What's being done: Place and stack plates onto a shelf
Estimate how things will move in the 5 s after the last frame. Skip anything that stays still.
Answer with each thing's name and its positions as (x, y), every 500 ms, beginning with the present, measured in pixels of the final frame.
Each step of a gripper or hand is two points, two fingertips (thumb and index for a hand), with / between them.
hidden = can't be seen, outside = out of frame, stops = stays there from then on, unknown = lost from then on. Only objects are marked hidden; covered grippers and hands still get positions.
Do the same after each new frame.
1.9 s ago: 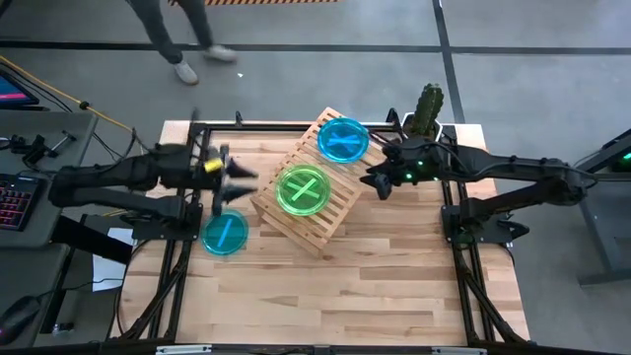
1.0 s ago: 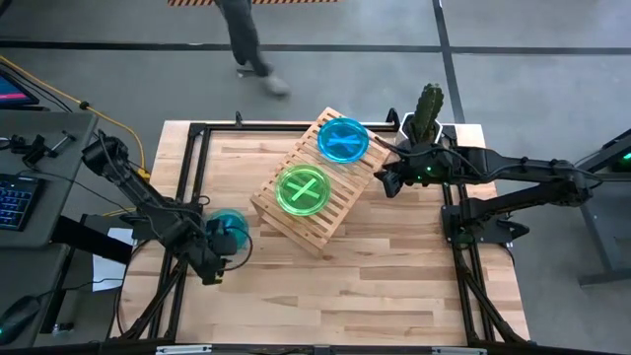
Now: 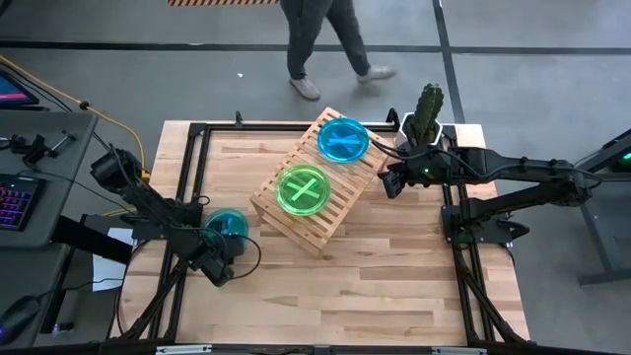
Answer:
translucent blue plate: (226, 231) (234, 224) (232, 250) (263, 218) (303, 170) (336, 145) (354, 142) (348, 139) (345, 139) stops
hand on the right: outside outside (483, 1)/(488, 2) (537, 32)/(544, 37) (596, 69)/(604, 77) outside outside outside outside outside outside
robot's left gripper: (233, 243)/(234, 251) (237, 242)/(237, 242) (227, 265)/(227, 265) (241, 243)/(241, 243) (288, 181)/(288, 181) (328, 156)/(328, 156) (343, 162)/(343, 162) (335, 156)/(335, 156) (335, 151)/(334, 155) (334, 144)/(333, 157) (311, 154)/(309, 164)
robot's right gripper: (379, 175)/(387, 168) (381, 180)/(389, 173) (381, 183)/(388, 175) (387, 182)/(393, 173) (389, 176)/(395, 167) (387, 171)/(392, 162) (386, 162)/(393, 155) (387, 155)/(394, 149) stops

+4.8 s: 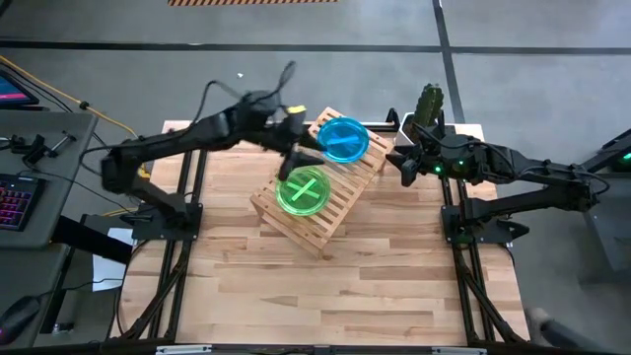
robot's left gripper: (327, 151)/(325, 162) (283, 157)/(281, 167) (271, 172)/(271, 174) (258, 201)/(258, 201) (246, 203)/(246, 203) (246, 203)/(246, 204) (247, 204)/(247, 204) (250, 210)/(250, 211) stops
robot's right gripper: (387, 155)/(394, 149) (384, 156)/(391, 149) (383, 154)/(390, 147) (383, 155)/(389, 149) (383, 161)/(388, 155) (392, 189)/(393, 188) (396, 197)/(396, 197) (396, 204)/(396, 204) stops

